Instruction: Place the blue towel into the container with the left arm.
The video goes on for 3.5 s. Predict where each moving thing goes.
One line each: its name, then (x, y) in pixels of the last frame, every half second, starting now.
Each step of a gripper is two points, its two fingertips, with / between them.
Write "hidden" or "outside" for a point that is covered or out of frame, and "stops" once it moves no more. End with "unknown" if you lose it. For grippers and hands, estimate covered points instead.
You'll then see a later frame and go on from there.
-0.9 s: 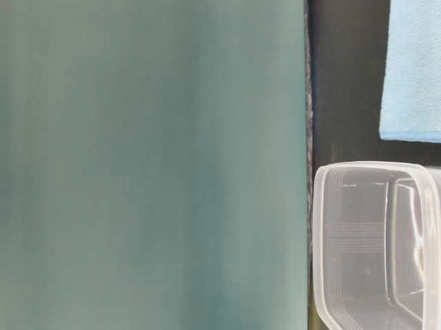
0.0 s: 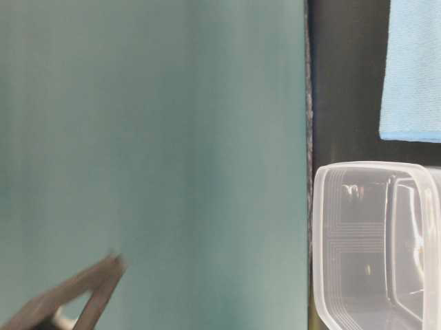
blue towel: (416, 70) (416, 70) (416, 70) (418, 71) (419, 73) (348, 135) (276, 196) (234, 232)
black robot gripper: (121, 259)/(112, 255) (243, 147)/(237, 142) (365, 35)/(362, 29) outside outside outside outside (210, 240)/(205, 237)

